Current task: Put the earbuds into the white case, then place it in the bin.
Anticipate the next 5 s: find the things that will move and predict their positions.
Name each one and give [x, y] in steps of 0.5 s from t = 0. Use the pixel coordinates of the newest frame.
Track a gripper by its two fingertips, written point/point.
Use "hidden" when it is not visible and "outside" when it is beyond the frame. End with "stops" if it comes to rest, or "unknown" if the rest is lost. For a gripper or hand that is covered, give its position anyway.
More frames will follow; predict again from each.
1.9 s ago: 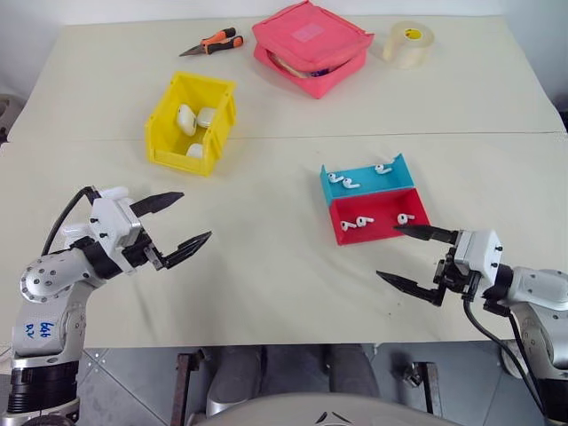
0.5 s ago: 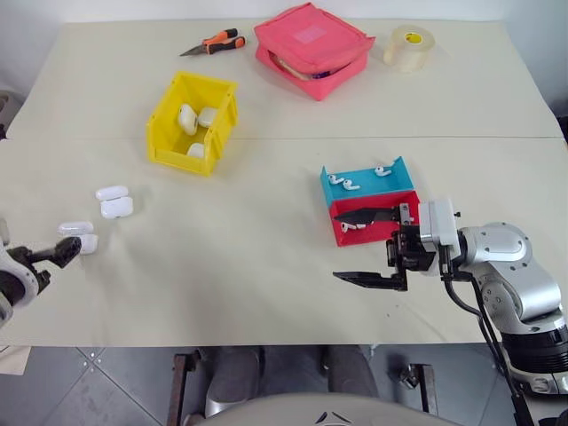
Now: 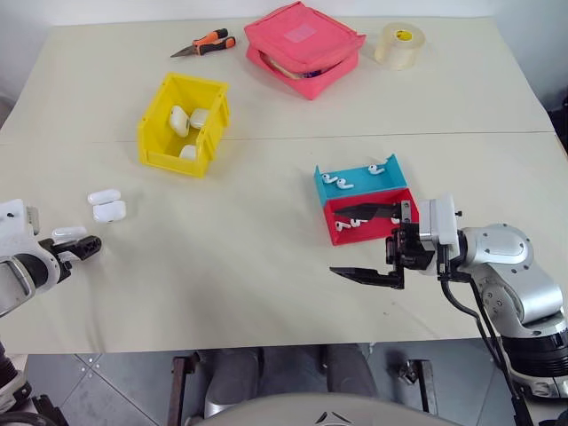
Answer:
white earbud case: [72, 243] [73, 243] [98, 244] [191, 187] [296, 209] [318, 217] [319, 222] [320, 220] [319, 217] [318, 215] [317, 210]
white earbud: [405, 219] [405, 219] hidden [405, 219] [405, 219] [405, 219] [405, 219] [405, 219] [405, 219] [405, 219] [388, 175]
left gripper: [99, 240]/[91, 251] [98, 240]/[91, 250] [111, 245]/[122, 246] [189, 178]/[217, 201] [302, 191]/[313, 232] [326, 198]/[334, 241] [327, 203]/[335, 245] [327, 201]/[337, 243] [326, 199]/[336, 240] [325, 197]/[335, 238] [325, 192]/[334, 234]
right gripper: [333, 212]/[329, 268] [332, 209]/[326, 263] [330, 206]/[323, 259] [358, 203]/[345, 256] [432, 225]/[406, 271] [431, 215]/[413, 259] [413, 198]/[407, 241] [407, 203]/[405, 234] [403, 209]/[403, 228] [401, 211]/[401, 224] [389, 166]/[381, 180]

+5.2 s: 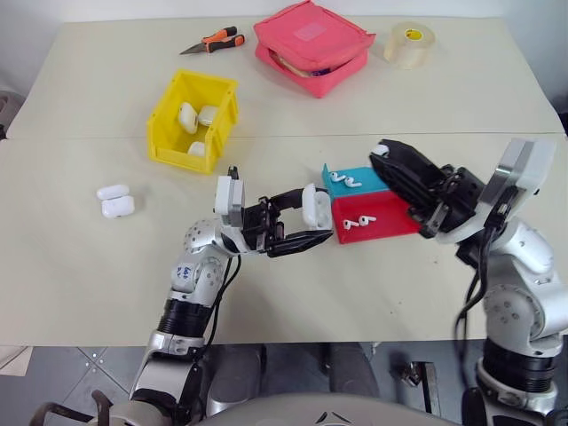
white earbud case: [317, 208] [320, 203] [321, 199] [319, 198] [316, 196] [313, 200] [322, 216] [323, 210] [324, 207] [324, 207] [297, 209]
white earbud: [379, 152] [349, 168] [330, 184] [327, 182] [323, 182] [319, 187] [330, 201] [330, 194] [331, 190] [335, 184] [311, 175]
left gripper: [325, 190]/[334, 233] [327, 186]/[336, 227] [326, 184]/[337, 224] [324, 182]/[335, 222] [320, 180]/[331, 220] [316, 184]/[327, 225] [328, 197]/[336, 242] [329, 191]/[338, 235] [329, 188]/[339, 232] [329, 188]/[339, 232] [304, 193]/[312, 233]
right gripper: [382, 141]/[370, 156] [351, 157]/[340, 172] [332, 174]/[322, 187] [333, 172]/[321, 187] [354, 170]/[336, 199] [388, 167]/[364, 206] [348, 169]/[344, 176] [344, 181]/[341, 187] [344, 187]/[342, 192] [336, 194]/[334, 201] [374, 199]/[365, 216]

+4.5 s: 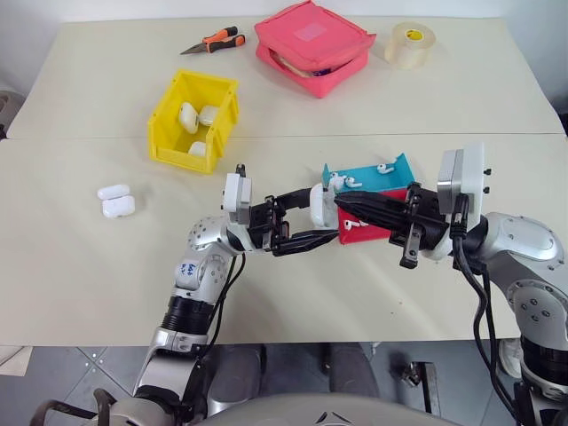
white earbud case: [324, 207] [297, 209] [276, 212] [283, 214] [297, 215] [302, 216] [302, 214] [301, 213] [301, 212] [305, 204] [312, 197]
white earbud: [335, 184] [311, 175] [291, 168] stops
white earbud: [367, 220] [367, 220] [367, 220] [367, 220] [367, 220] [366, 220] [361, 218] [361, 218] [361, 218] [383, 195] [365, 140]
left gripper: [329, 188]/[339, 232] [304, 193]/[312, 233] [284, 196]/[292, 234] [291, 197]/[299, 236] [305, 198]/[313, 238] [310, 198]/[319, 238] [309, 196]/[319, 235] [309, 196]/[318, 234] [308, 195]/[318, 233] [313, 187]/[322, 228] [321, 180]/[328, 222]
right gripper: [336, 194]/[334, 201] [374, 199]/[365, 216] [414, 206]/[398, 235] [436, 212]/[417, 255] [379, 201]/[376, 241] [365, 209]/[365, 230] [363, 209]/[362, 225] [361, 210]/[360, 224] [359, 213]/[359, 223] [382, 187]/[378, 201] [366, 129]/[354, 144]

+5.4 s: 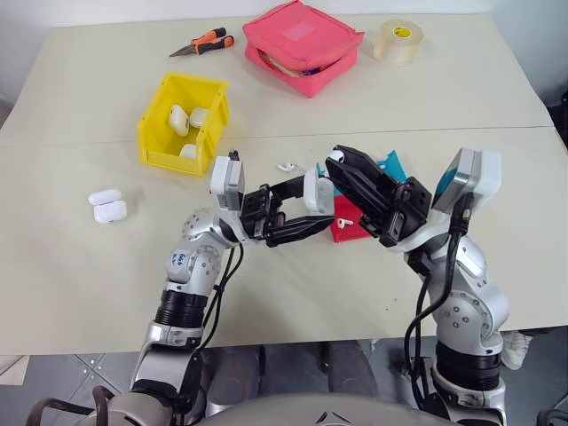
white earbud case: [319, 192] [319, 192] [320, 194] [323, 196] [320, 196] [318, 192] [313, 188] [306, 193] [294, 206] stops
white earbud: [335, 157] [330, 169] [329, 178] [330, 180] [327, 179] [325, 176] [321, 178] [312, 183] [298, 195] stops
left gripper: [325, 175]/[335, 218] [325, 175]/[335, 218] [326, 178]/[336, 220] [329, 180]/[339, 221] [325, 180]/[336, 222] [322, 176]/[333, 215] [319, 172]/[329, 212] [315, 175]/[324, 216] [301, 188]/[311, 228] stops
right gripper: [336, 146]/[326, 161] [331, 158]/[321, 173] [330, 166]/[320, 181] [331, 168]/[322, 184] [327, 167]/[318, 182] [328, 163]/[319, 181] [345, 162]/[331, 196] [379, 165]/[360, 210] [415, 159]/[397, 204] [388, 142]/[382, 183] [377, 157]/[378, 194]

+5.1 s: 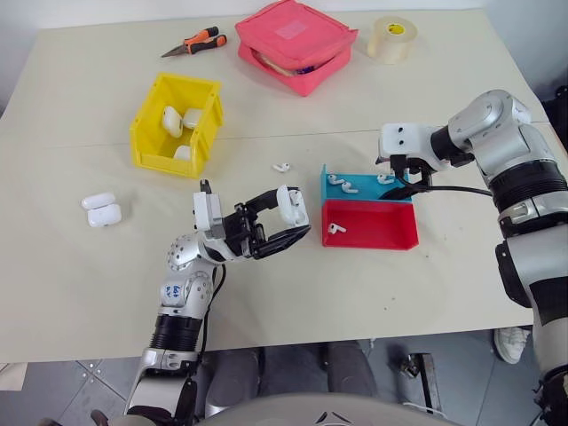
white earbud case: [292, 207] [296, 203] [296, 202] [299, 201] [313, 196] [321, 196] [321, 192] [320, 195] [314, 200] [312, 209] [308, 215]
white earbud: [295, 196] [299, 192] [299, 192] [303, 191] [319, 187] [327, 188] [327, 184] [325, 187] hidden hidden hidden
white earbud: [384, 179] [384, 179] [382, 178] [382, 174] [387, 158] [364, 154] [336, 189] [327, 203] hidden hidden hidden
left gripper: [298, 188]/[311, 227] [303, 184]/[314, 223] [303, 184]/[314, 223] [306, 182]/[317, 222] [321, 178]/[331, 219] [329, 179]/[337, 220] [328, 176]/[336, 217] [327, 179]/[335, 219] [321, 183]/[327, 221] [317, 190]/[322, 228] [313, 197]/[318, 233]
right gripper: [376, 162]/[379, 198] [383, 166]/[383, 192] [379, 169]/[379, 185] [379, 168]/[378, 180] [387, 151]/[380, 164] [366, 147]/[354, 158] [340, 183]/[329, 195] [343, 188]/[331, 206] [341, 193]/[332, 206] [331, 204]/[327, 209] [343, 214]/[340, 218]

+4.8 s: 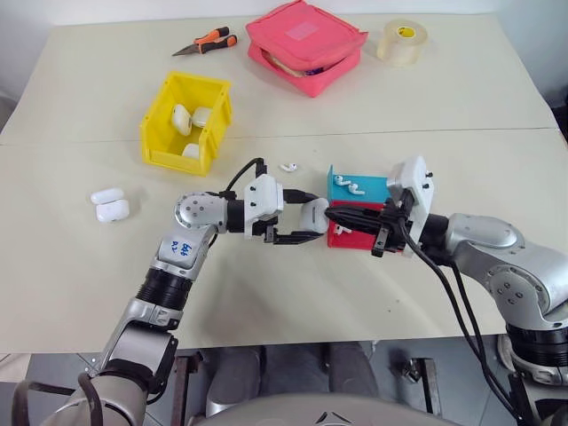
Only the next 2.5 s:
white earbud case: [314, 216] [298, 215] [203, 166] [151, 108] [181, 117] [189, 138]
left gripper: [320, 198]/[324, 233] [303, 196]/[308, 233] [196, 158]/[219, 173] [137, 105]/[173, 106] [164, 105]/[198, 117] [162, 122]/[193, 152]
right gripper: [328, 209]/[325, 213] [366, 221]/[364, 225] [380, 208]/[359, 240] [382, 196]/[352, 246] [377, 191]/[348, 238] [382, 193]/[353, 241]

